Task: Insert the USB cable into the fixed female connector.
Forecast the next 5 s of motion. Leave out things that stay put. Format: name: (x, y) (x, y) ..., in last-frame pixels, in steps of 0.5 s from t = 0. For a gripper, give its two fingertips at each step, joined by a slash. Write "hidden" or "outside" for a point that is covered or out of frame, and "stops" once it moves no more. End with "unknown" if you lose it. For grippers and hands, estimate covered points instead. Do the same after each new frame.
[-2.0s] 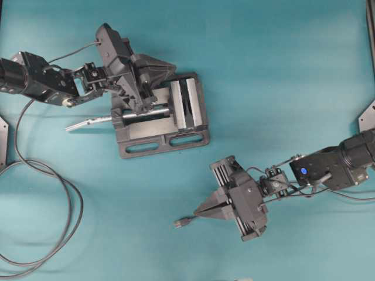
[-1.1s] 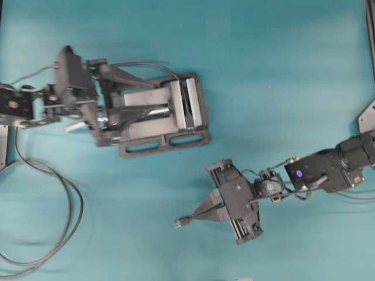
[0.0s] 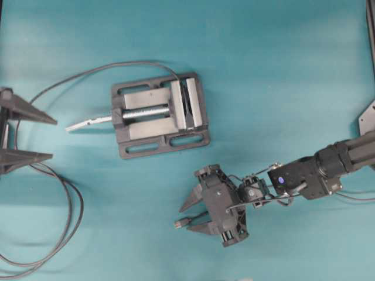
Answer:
black USB cable plug: (183, 222) (183, 222) (182, 221) (182, 221) (182, 220) (182, 220) (180, 222) (177, 217) (178, 201) (183, 177) (189, 154)
robot's right gripper: (187, 230)/(179, 207) (189, 230)/(181, 207) (191, 233)/(185, 218) (194, 232)/(189, 217) (196, 233)/(191, 218) (196, 231)/(193, 221) (193, 232)/(190, 222) (187, 223)/(186, 213) (184, 193)/(186, 183) (190, 171)/(196, 162) (193, 156)/(201, 150)

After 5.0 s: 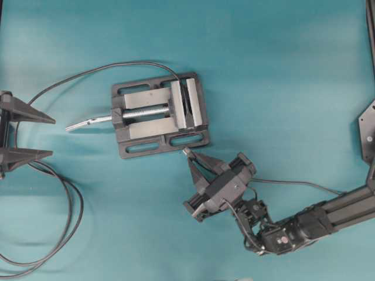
black USB cable plug: (189, 154) (193, 150) (197, 146) (195, 140) (195, 140) (194, 140) (193, 139) (192, 137) stops
robot's right gripper: (193, 156)/(201, 150) (203, 148)/(213, 144) (200, 148)/(210, 145) (197, 142)/(207, 140) (198, 143)/(209, 141) (197, 144)/(207, 142) (196, 143)/(207, 141) (196, 140)/(206, 138) stops

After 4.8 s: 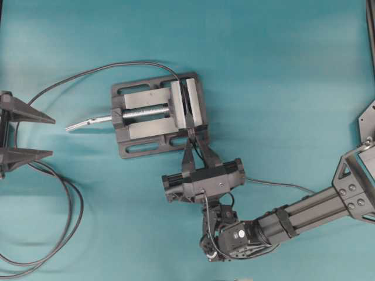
robot's right gripper: (196, 138)/(206, 137) (196, 137)/(206, 136) (196, 135)/(206, 134) (198, 130)/(208, 129) (198, 129)/(208, 128) (196, 122)/(206, 121) (195, 122)/(205, 121) (188, 124)/(198, 123) (188, 124)/(198, 123) (187, 128)/(205, 125) (186, 147)/(204, 143)

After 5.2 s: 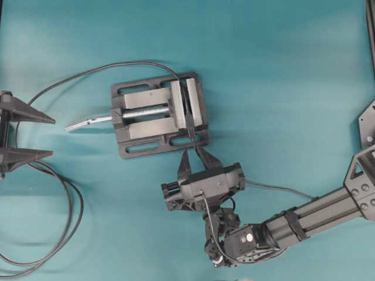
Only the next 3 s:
robot's right gripper: (186, 148)/(204, 144) (201, 148)/(219, 142) (219, 139)/(234, 129) (252, 125)/(263, 113) (286, 96)/(293, 82) (312, 79)/(317, 63) (314, 87)/(318, 70)

